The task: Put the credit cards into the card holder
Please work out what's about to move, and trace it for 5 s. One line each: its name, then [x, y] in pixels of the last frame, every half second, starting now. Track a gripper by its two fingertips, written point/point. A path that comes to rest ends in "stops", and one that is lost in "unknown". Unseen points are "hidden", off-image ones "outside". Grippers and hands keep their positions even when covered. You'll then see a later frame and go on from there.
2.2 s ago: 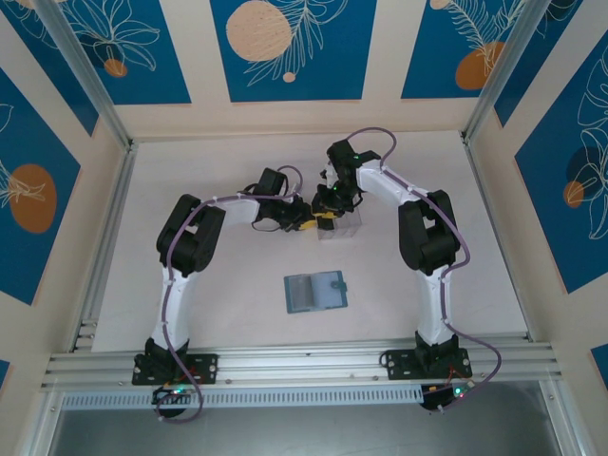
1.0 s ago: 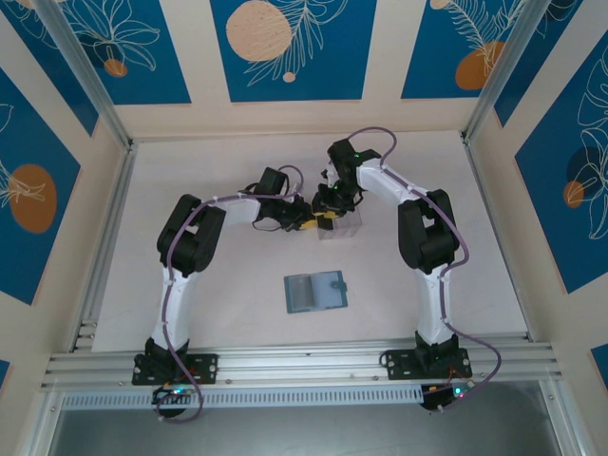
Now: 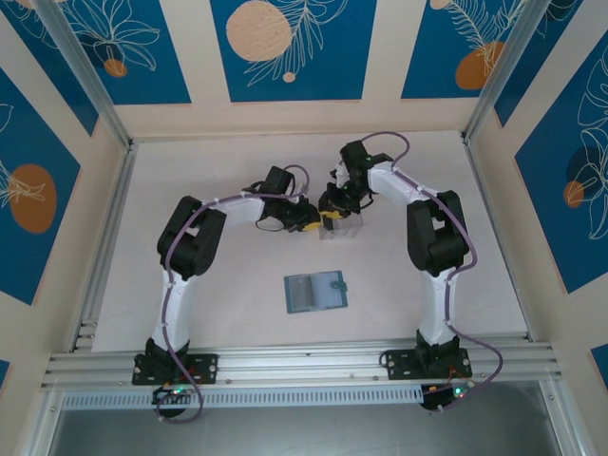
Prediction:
robot's left gripper: [321, 225]/[324, 223] [323, 224]/[326, 222] [325, 221]/[328, 219] [326, 221]/[329, 219] [330, 216]/[333, 214] [335, 213]/[337, 211] [329, 215]/[331, 213] [319, 205]/[322, 200] [319, 208]/[323, 203] [317, 212]/[325, 206] [317, 211]/[327, 207]
robot's right gripper: [321, 213]/[327, 215] [324, 213]/[333, 217] [325, 212]/[331, 216] [325, 212]/[328, 215] [328, 207]/[332, 211] [333, 205]/[339, 210] [329, 210]/[337, 213] [327, 216]/[335, 218] [331, 219]/[342, 220] [334, 222]/[347, 220] [333, 224]/[348, 221]

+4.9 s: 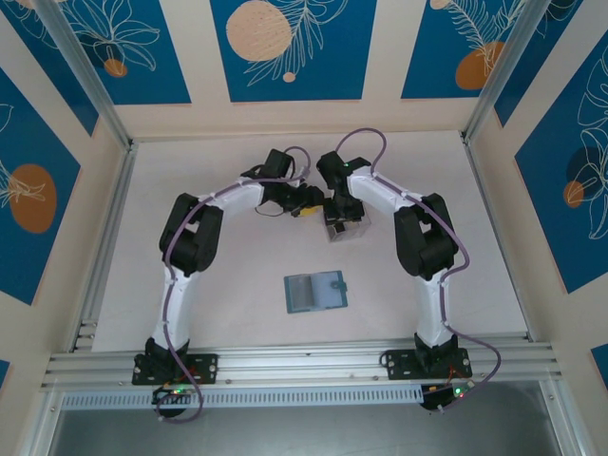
robot's left gripper: [317, 212]/[327, 206] [316, 219]/[327, 215] [315, 223]/[326, 220] stops
robot's right gripper: [333, 224]/[348, 221] [339, 222]/[345, 221] [342, 220]/[350, 217] [344, 219]/[351, 216] [340, 219]/[352, 215] [340, 220]/[351, 216] [343, 219]/[353, 215] [345, 216]/[353, 213] [340, 221]/[353, 216] [344, 218]/[356, 214] [347, 217]/[356, 213]

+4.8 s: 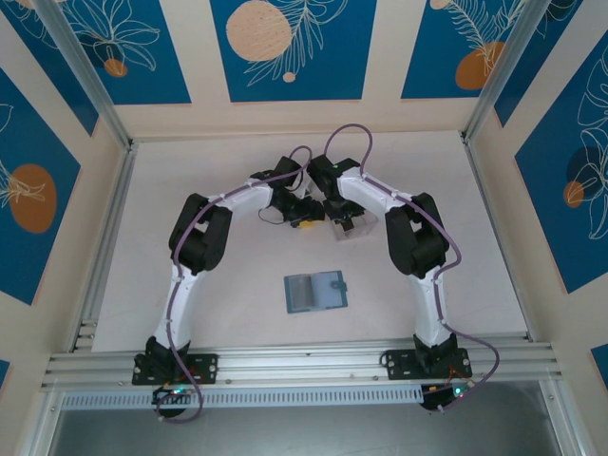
black credit card: [346, 219] [348, 218] [349, 217] [351, 217] [350, 214] [349, 211] [341, 225] [326, 254] [319, 267] [318, 280] [319, 285]
robot's left gripper: [315, 225]/[325, 222] [315, 225]/[325, 222] [315, 225]/[325, 222] [315, 225]/[325, 222] [315, 226]/[325, 222] [310, 221]/[319, 217] [297, 229]/[306, 224] [280, 264]/[291, 261] [284, 275]/[296, 273] [283, 282]/[294, 282] [283, 282]/[294, 282]
robot's right gripper: [346, 218]/[356, 214] [348, 216]/[356, 213] [350, 215]/[356, 212] [351, 214]/[356, 212] [350, 213]/[352, 212] [343, 208]/[344, 208] [341, 218]/[341, 218] [332, 254]/[332, 254] [324, 266]/[324, 266] [323, 280]/[324, 280] [323, 284]/[323, 284]

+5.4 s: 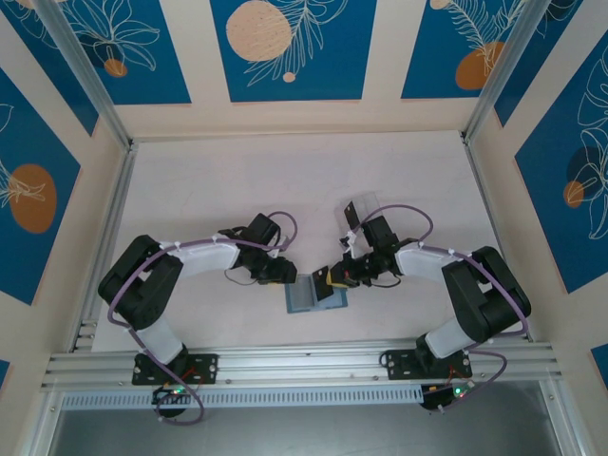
black credit card: [322, 284] [320, 286] [318, 289] [314, 290] [308, 290] [302, 291] [299, 293] [299, 293] [299, 293] [308, 294] [316, 295]
blue card holder: [315, 292] [315, 292] [315, 292] [315, 292] [315, 292] [314, 293] [312, 294] [313, 294] [313, 294] [320, 293] [328, 292]
robot's right gripper: [328, 282]/[328, 282] [326, 284]/[326, 284] [323, 286]/[324, 287] [321, 288]/[321, 288] [314, 288]/[314, 288] [307, 291]/[307, 291] [304, 293]/[305, 294] [303, 292]/[317, 293] [312, 290]/[331, 285] [333, 289]/[349, 283] [337, 287]/[356, 281]

